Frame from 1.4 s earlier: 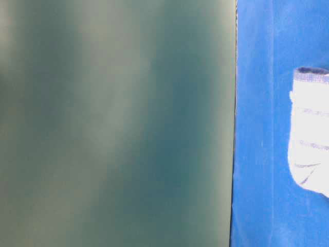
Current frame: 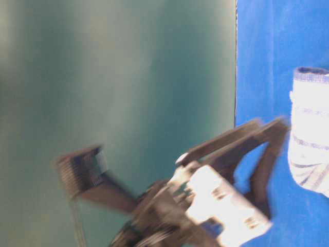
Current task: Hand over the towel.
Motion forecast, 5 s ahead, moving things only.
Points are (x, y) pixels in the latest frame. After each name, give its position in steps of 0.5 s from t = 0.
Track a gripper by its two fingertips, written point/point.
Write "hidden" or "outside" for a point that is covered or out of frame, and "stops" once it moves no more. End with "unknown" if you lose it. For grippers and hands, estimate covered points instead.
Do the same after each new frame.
white towel with blue stripes: (312, 131) (314, 133) (265, 122) (163, 109) (86, 116) (75, 121) (75, 136) (77, 141) (83, 143) (85, 119) (132, 113)
left gripper: (285, 120)/(260, 121) (328, 120)/(312, 122) (256, 120)/(251, 119) (118, 117)/(115, 115) (27, 128)/(29, 130) (10, 130)/(13, 132) (8, 129)/(12, 132) (9, 130)/(12, 133) (8, 141)/(28, 145) outside (8, 234)/(11, 237)
right gripper: outside outside outside outside outside (85, 109)/(98, 104) (89, 169)/(101, 153) (104, 174)/(107, 164) (112, 171)/(113, 162) (107, 145)/(109, 138) (156, 132)/(156, 126)

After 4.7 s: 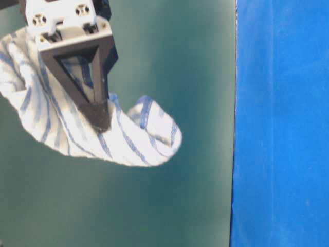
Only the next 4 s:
white towel with blue stripes: (85, 105) (157, 117) (260, 142) (274, 144) (293, 155) (307, 164) stops
left gripper: outside (8, 234)/(11, 237) (15, 230)/(20, 233) (15, 230)/(20, 233) (15, 230)/(20, 233) (16, 230)/(20, 233) outside outside outside
right gripper: (103, 132)/(105, 125) (185, 133)/(184, 126) (317, 136)/(312, 131) (328, 132)/(328, 129) (256, 126)/(254, 119) (128, 91)/(132, 84) outside outside outside

